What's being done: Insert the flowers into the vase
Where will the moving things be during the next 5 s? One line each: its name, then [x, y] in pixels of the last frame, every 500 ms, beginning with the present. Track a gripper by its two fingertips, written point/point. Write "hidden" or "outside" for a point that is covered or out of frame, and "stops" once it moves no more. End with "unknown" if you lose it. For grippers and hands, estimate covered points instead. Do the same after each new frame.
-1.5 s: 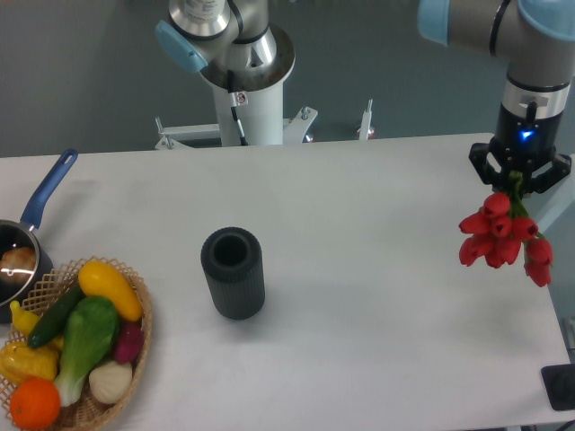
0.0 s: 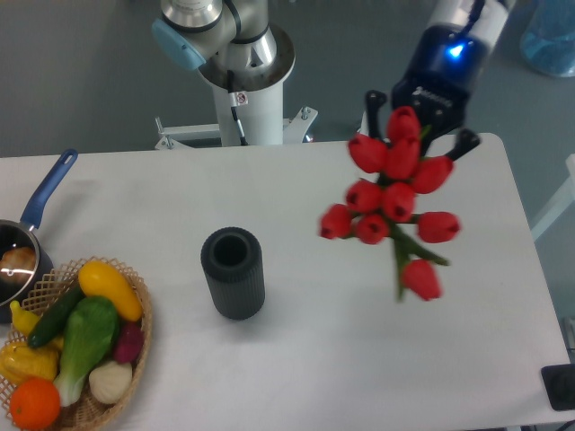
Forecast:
red tulip bouquet: [392, 201] [315, 189] [239, 176] [224, 192] [230, 208] [230, 224] [231, 237] [230, 245] [230, 248] [237, 245] [248, 242]
dark ribbed cylindrical vase: [234, 273] [234, 273] [234, 273] [234, 273] [234, 273] [234, 273] [234, 273] [234, 273] [234, 273] [237, 271] [244, 267]
gripper: [392, 192]/[392, 192] [293, 193]/[293, 193] [240, 181]/[240, 181] [231, 198]/[231, 198] [235, 210]/[235, 210] [236, 223]/[236, 223] [239, 236]/[239, 236] [236, 239]/[236, 239] [238, 250]/[231, 241] [267, 262]/[228, 216] [279, 253]/[238, 209]

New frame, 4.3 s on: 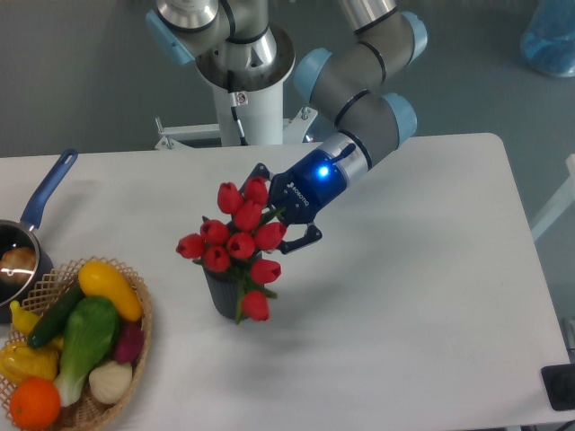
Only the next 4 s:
red tulip bouquet: [233, 247] [243, 243] [238, 231] [230, 219] [236, 220] [238, 218] [241, 217] stops
dark ribbed cylindrical vase: [234, 273] [241, 269] [244, 264] [244, 259] stops
gripper: [264, 262]/[225, 216] [271, 261]/[231, 215] [269, 236]/[226, 194] [250, 225]/[209, 184] [257, 230]/[218, 192] [258, 225]/[218, 188] [273, 217]/[231, 183] [305, 198]/[260, 170] [368, 172]/[322, 153]

